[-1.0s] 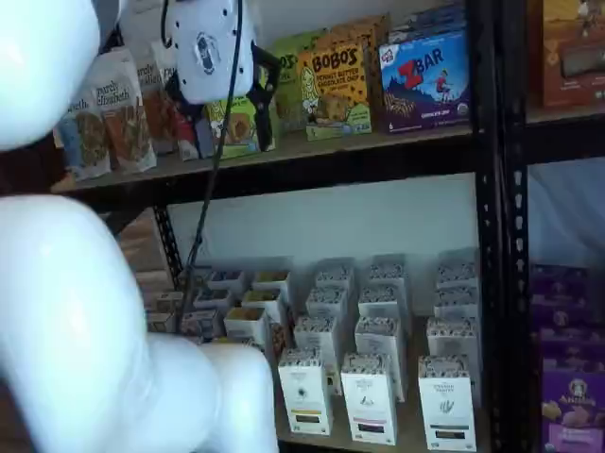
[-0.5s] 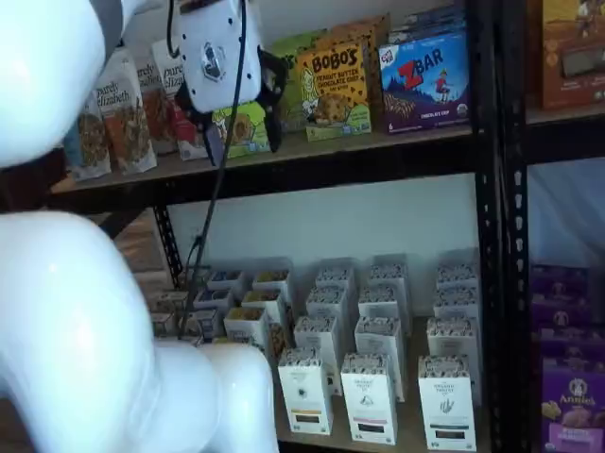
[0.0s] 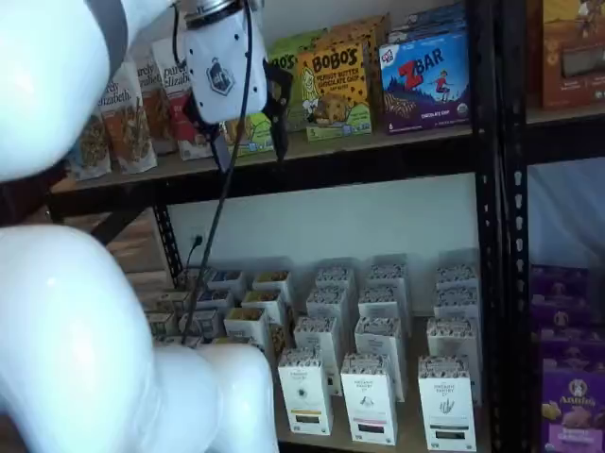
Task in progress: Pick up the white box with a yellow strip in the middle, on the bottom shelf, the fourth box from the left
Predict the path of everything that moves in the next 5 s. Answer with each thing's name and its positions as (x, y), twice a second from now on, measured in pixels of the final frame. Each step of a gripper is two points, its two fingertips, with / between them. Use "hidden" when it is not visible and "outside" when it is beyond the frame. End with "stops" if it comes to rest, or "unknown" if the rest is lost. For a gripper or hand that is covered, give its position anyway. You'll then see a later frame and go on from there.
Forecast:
gripper: (227, 159)/(279, 148) (234, 175)/(284, 162) (234, 201)/(282, 193) (239, 232)/(284, 225) (239, 255)/(284, 252) (247, 277)/(290, 275) (251, 296)/(293, 297) (259, 311)/(300, 312) (265, 319)/(305, 320) (270, 322)/(309, 323) (269, 328)/(306, 330)

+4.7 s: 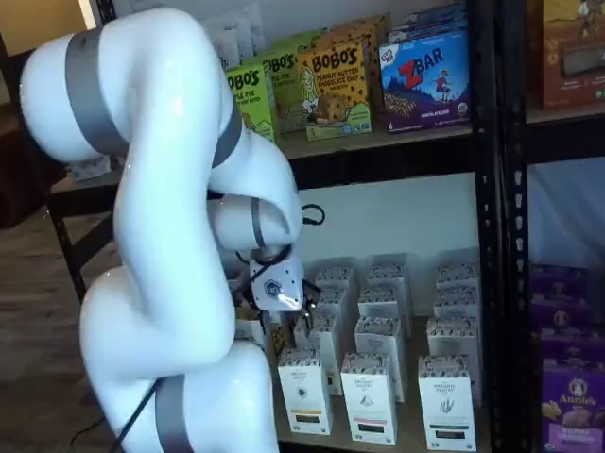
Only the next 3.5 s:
gripper: (270, 324)/(308, 325) (268, 332)/(305, 334) (269, 342)/(305, 344) (272, 353)/(306, 355) (273, 358)/(307, 359) (276, 357)/(309, 358) (277, 352)/(309, 353) (280, 349)/(311, 349)

